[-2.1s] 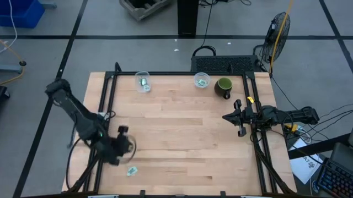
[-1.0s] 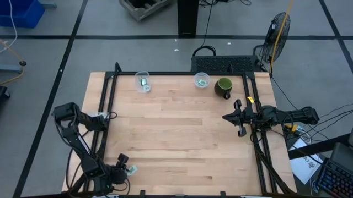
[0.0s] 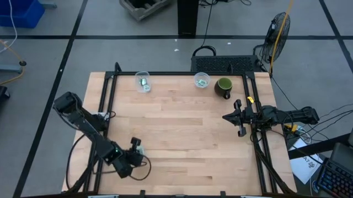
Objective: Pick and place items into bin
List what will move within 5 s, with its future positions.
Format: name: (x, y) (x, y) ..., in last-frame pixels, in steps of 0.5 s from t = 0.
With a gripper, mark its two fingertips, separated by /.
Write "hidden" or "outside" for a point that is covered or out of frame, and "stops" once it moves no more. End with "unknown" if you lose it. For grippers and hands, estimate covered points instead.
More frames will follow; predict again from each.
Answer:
small teal and white packet: (140, 151) (144, 131) (145, 101) (142, 79) hidden hidden hidden hidden (142, 83) stops
robot's left gripper: (143, 156)/(143, 156) (148, 134)/(147, 135) (150, 104)/(150, 104) (146, 79)/(146, 80) (143, 70)/(143, 70) (143, 77)/(144, 77) (145, 82)/(145, 83) (141, 75)/(144, 78) (153, 93)/(153, 96) (155, 127)/(155, 128) (143, 139)/(143, 139)

